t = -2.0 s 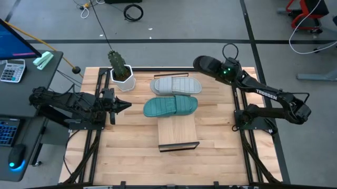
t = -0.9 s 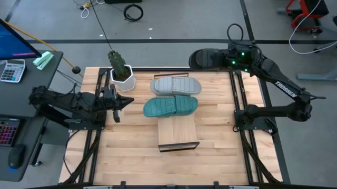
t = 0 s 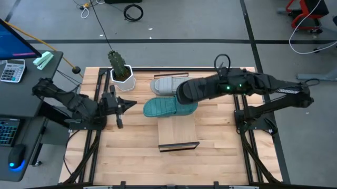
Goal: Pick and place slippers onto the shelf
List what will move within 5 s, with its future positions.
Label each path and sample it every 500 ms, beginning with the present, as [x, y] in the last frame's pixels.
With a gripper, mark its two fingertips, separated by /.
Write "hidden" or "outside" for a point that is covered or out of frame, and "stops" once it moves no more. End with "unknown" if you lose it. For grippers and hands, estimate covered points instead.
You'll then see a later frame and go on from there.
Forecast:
black slipper: [207, 88] [202, 109] [193, 123] [185, 128] [183, 127] [177, 129] [175, 127] [176, 128] [178, 130] stops
robot's left gripper: [137, 101]/[137, 102] [135, 103]/[136, 104] [133, 104]/[133, 104] [131, 103]/[131, 104] [130, 108]/[131, 109] [124, 115]/[124, 116] [117, 109]/[117, 110] stops
robot's right gripper: [198, 87]/[199, 86] [196, 106]/[197, 106] [184, 123]/[185, 123] [175, 124]/[176, 124] [173, 124]/[174, 124] [167, 125]/[168, 125] [164, 122]/[165, 122] [166, 124]/[167, 124] [167, 125]/[168, 126] stops

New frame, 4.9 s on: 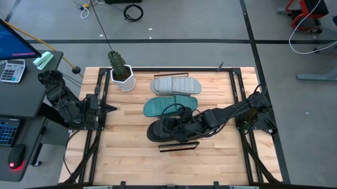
robot's right gripper: [168, 126]/[169, 126] [169, 127]/[170, 128] [169, 126]/[170, 126] [168, 125]/[170, 125] [168, 126]/[170, 126] [167, 127]/[171, 128] [168, 129]/[173, 130] [170, 128]/[175, 129] [188, 125]/[193, 126] [198, 124]/[203, 124] [206, 121]/[210, 121]

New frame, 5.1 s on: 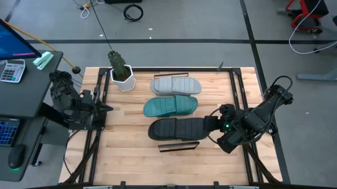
robot's left gripper: [113, 108]/[113, 109] [115, 118]/[115, 118] [125, 122]/[125, 122] [130, 112]/[130, 112] [128, 100]/[128, 101] [127, 96]/[127, 97] [120, 91]/[120, 92] [121, 93]/[121, 93] [124, 94]/[124, 94] [125, 98]/[125, 98] [130, 108]/[130, 108]
robot's right gripper: [208, 120]/[211, 120] [218, 115]/[218, 115] [221, 112]/[221, 112] stops

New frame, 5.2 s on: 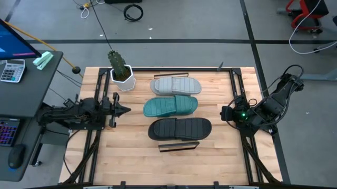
robot's right gripper: [220, 113]/[220, 113] [220, 112]/[220, 112] [217, 115]/[217, 115] [218, 113]/[218, 113] [221, 110]/[221, 110] [221, 115]/[221, 115] [223, 122]/[223, 122] [220, 132]/[220, 132] [218, 130]/[218, 130] [214, 125]/[214, 125] [210, 118]/[210, 118]

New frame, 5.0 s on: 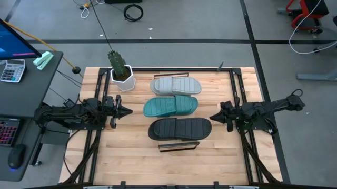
robot's right gripper: [210, 118]/[210, 118] [208, 113]/[208, 113] [210, 108]/[210, 108] [209, 108]/[209, 108] [209, 108]/[209, 108] [212, 106]/[212, 106] [212, 106]/[212, 106] [212, 108]/[212, 108] [210, 111]/[210, 111] stops

